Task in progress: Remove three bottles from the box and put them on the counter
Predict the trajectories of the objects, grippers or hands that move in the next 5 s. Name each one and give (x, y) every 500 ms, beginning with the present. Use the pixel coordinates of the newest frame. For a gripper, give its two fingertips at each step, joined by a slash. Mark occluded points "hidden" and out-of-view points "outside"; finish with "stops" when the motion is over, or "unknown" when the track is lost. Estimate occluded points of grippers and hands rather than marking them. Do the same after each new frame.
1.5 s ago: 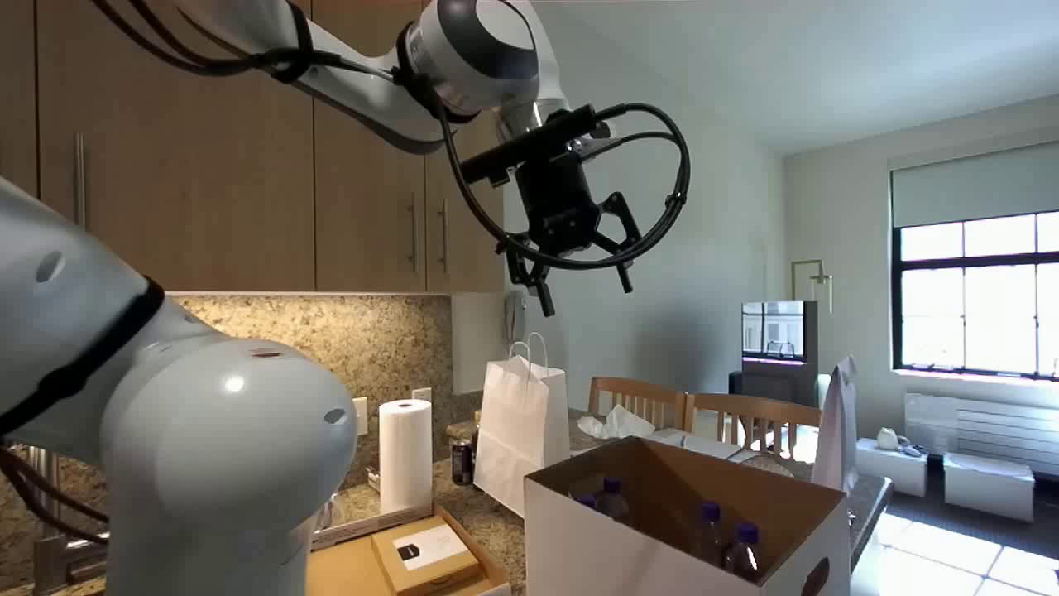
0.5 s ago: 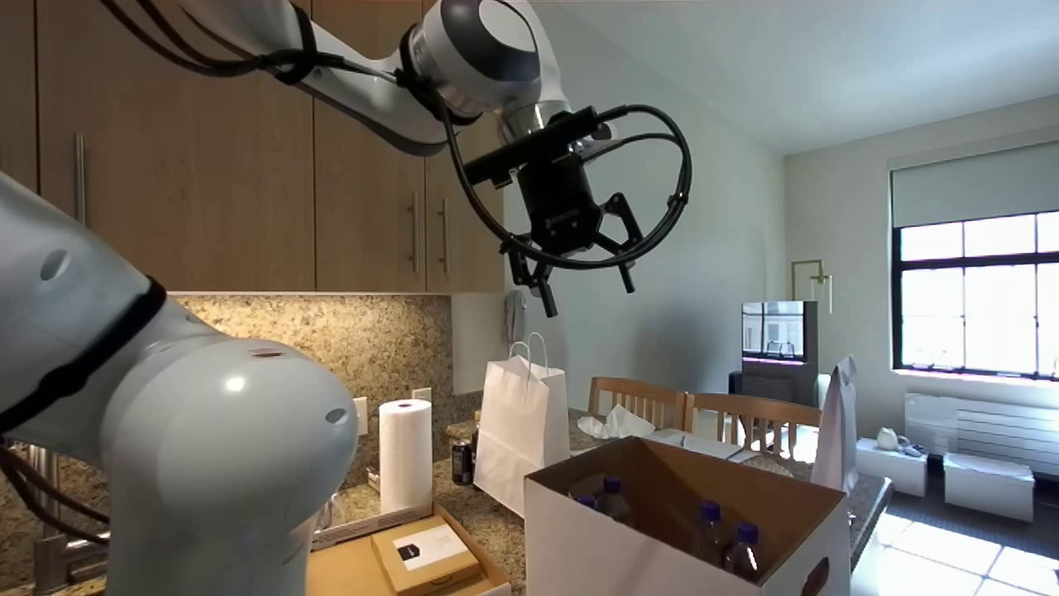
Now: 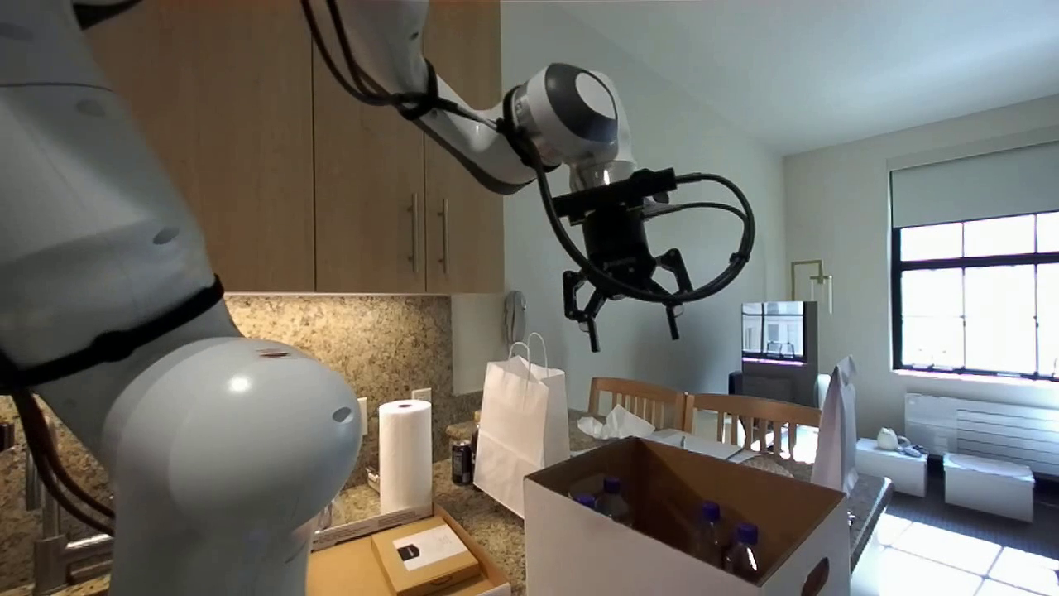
gripper: (673, 338)/(601, 351) (677, 347)/(606, 356) (688, 373)/(628, 368) (697, 375)/(639, 369) (729, 421)/(673, 418) (752, 486)/(700, 476) (759, 498)/(707, 487) (788, 516)/(733, 500) (772, 524)/(719, 507) (776, 548)/(724, 530) (756, 546)/(731, 536)

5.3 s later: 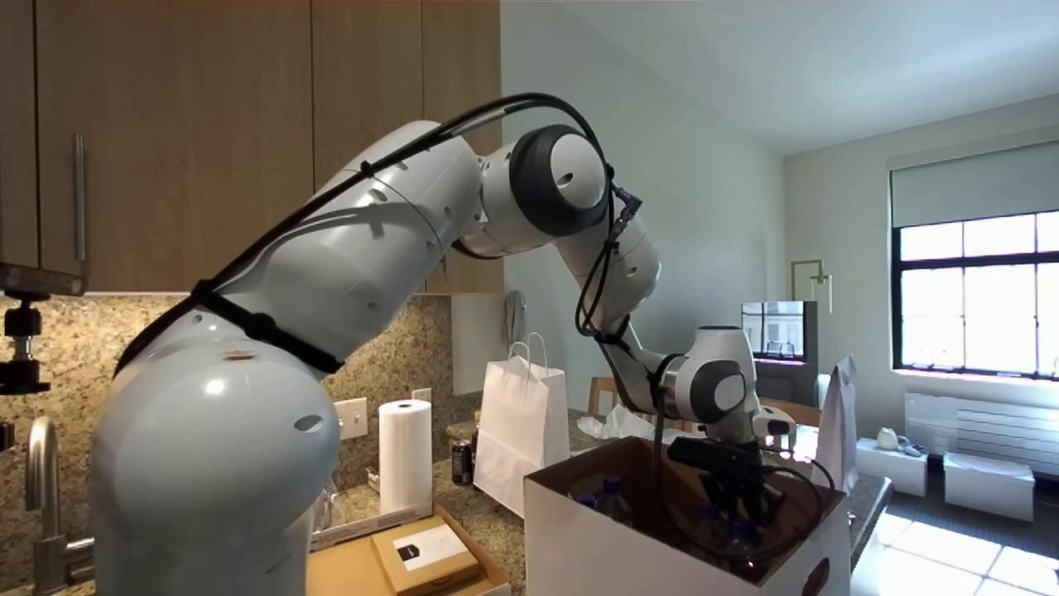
clear water bottle with blue cap: (743, 576) (745, 513) (746, 450) (636, 384) (526, 318) (482, 387) (449, 472) (432, 523) stops
gripper: (757, 543)/(737, 535) (759, 523)/(741, 516) (755, 412)/(736, 409) (679, 313)/(661, 315) (538, 276)/(522, 278) (470, 327)/(454, 326) (470, 442)/(455, 437) (450, 485)/(435, 482) (452, 482)/(431, 483) (474, 466)/(435, 471) (471, 406)/(431, 415)

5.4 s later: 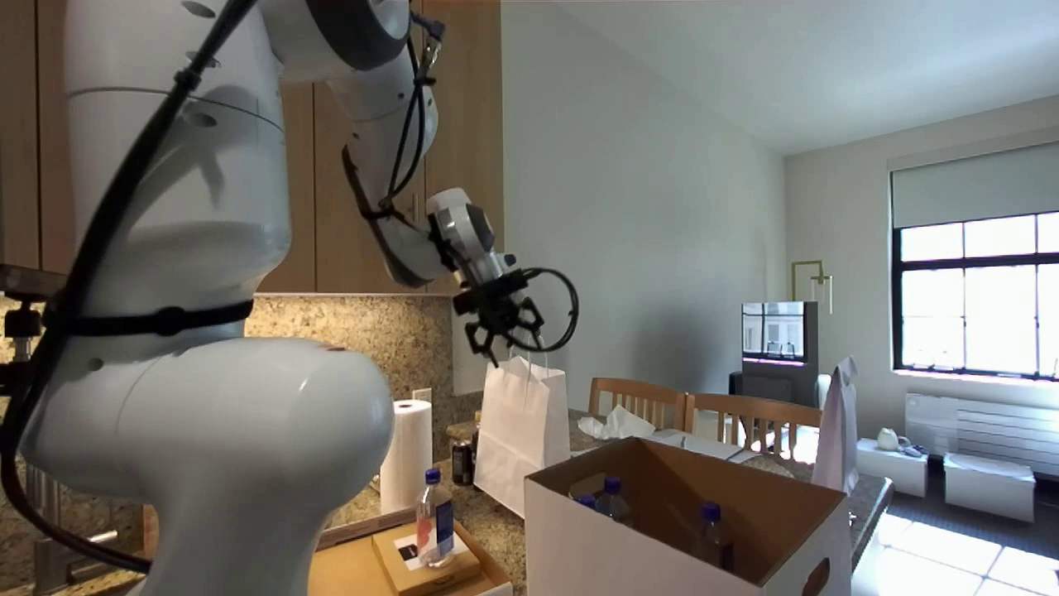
clear water bottle with blue cap: (710, 560) (710, 560) (710, 560) (710, 560) (710, 560) (710, 560) (709, 560) (714, 531) (724, 483) (718, 391) (656, 301)
gripper: (536, 349)/(497, 366) (650, 308)/(604, 321) (723, 363)/(672, 364) (722, 427)/(674, 421) (726, 484)/(683, 471) (734, 516)/(691, 501) (726, 522)/(699, 513) (722, 520)/(705, 515) (728, 469)/(711, 467) (734, 353)/(717, 355) (664, 252)/(648, 255)

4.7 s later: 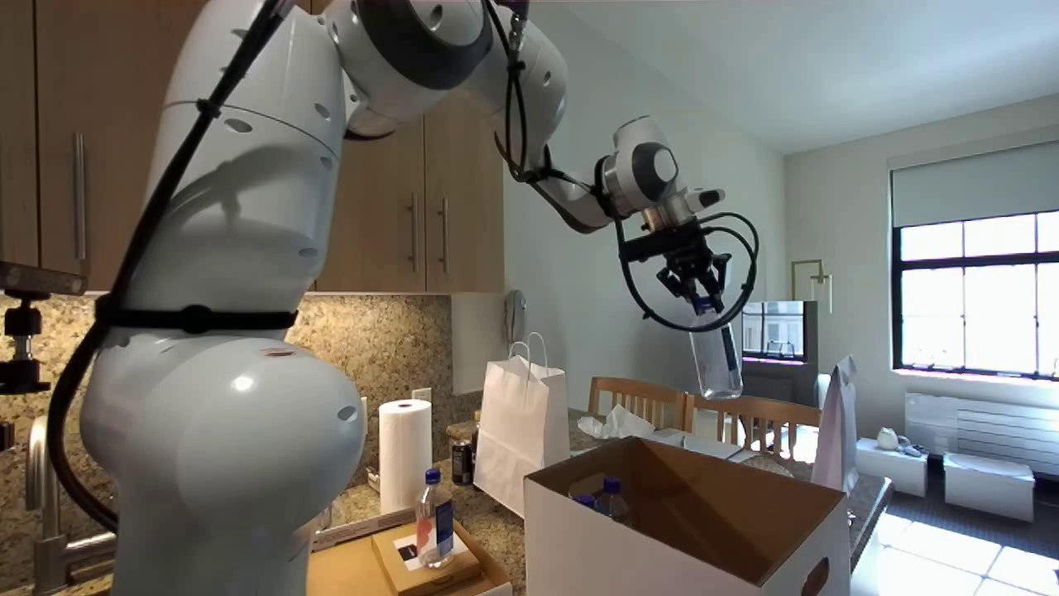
clear water bottle with blue cap: (713, 351) (628, 276) (525, 293) (453, 340) (447, 435) (441, 514) (435, 528) (429, 543) (426, 555) (428, 560) (430, 565)
gripper: (720, 314)/(703, 316) (629, 234)/(613, 238) (512, 239)/(496, 243) (461, 297)/(443, 298) (471, 403)/(454, 404) (454, 468)/(436, 467) (430, 476)/(412, 476) (439, 508)/(421, 506) (441, 515)/(423, 513) (449, 512)/(433, 508) (459, 515)/(430, 505)

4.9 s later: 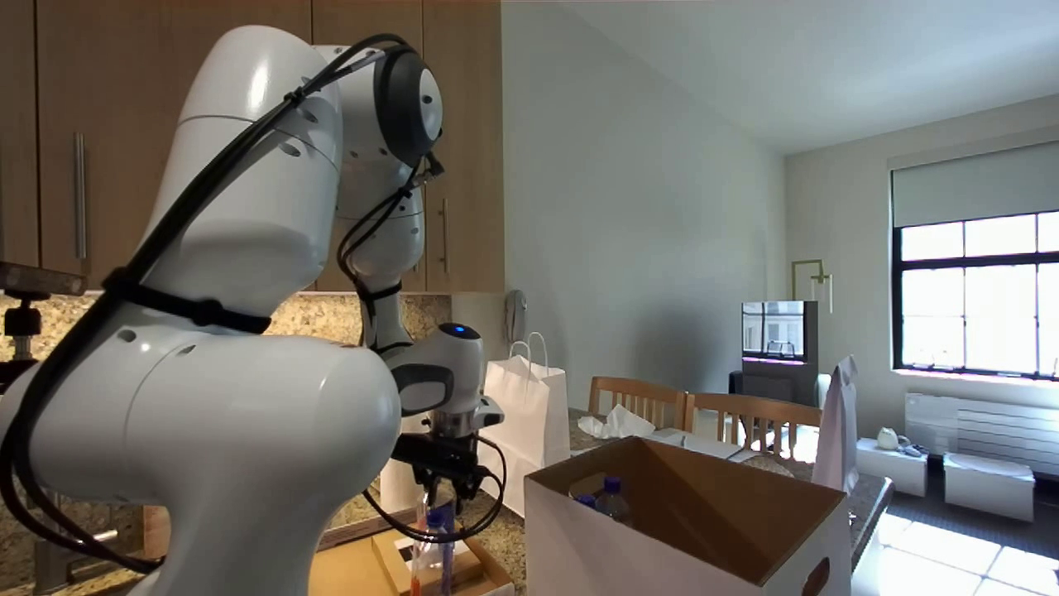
gripper: (455, 511)/(432, 504) (468, 519)/(426, 505) (517, 500)/(471, 499) (576, 447)/(532, 460) (606, 363)/(564, 373) (655, 279)/(611, 287) (683, 329)/(642, 325) (664, 424)/(626, 412) (670, 480)/(634, 465) (663, 489)/(628, 474) (657, 498)/(636, 488)

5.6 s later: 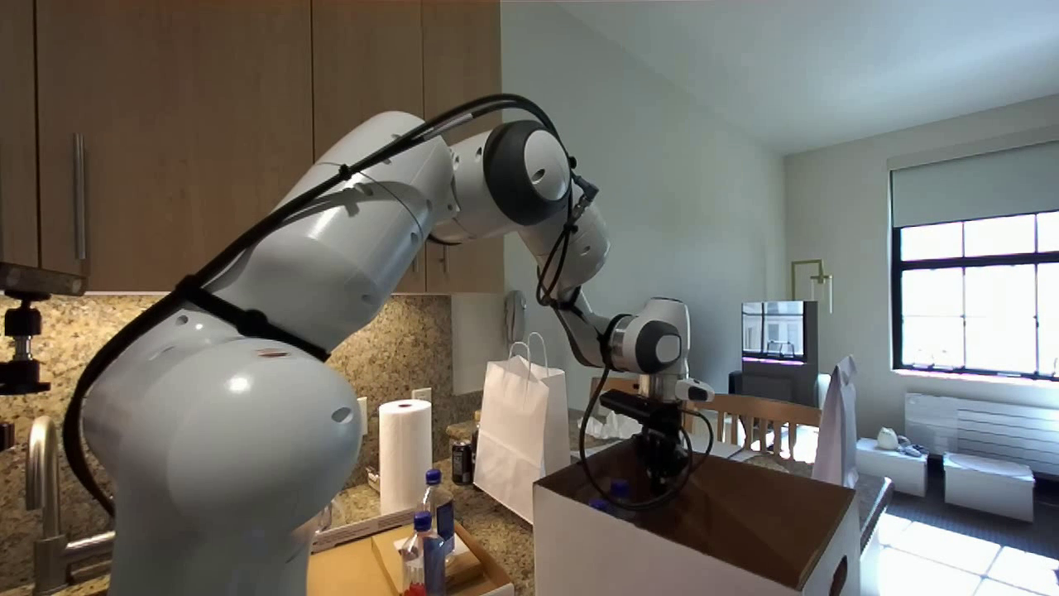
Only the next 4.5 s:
clear water bottle with blue cap: (619, 535) (619, 535) (619, 535) (619, 535) (619, 535) (619, 535) (619, 535) (619, 535) (619, 535) (647, 490)
gripper: (660, 495)/(656, 493) (647, 488)/(627, 477) (636, 502)/(603, 484) (622, 507)/(602, 495) (614, 500)/(612, 499) (622, 487)/(615, 483) (629, 494)/(605, 481) (627, 493)/(608, 483) (624, 492)/(612, 485) (650, 440)/(636, 437)

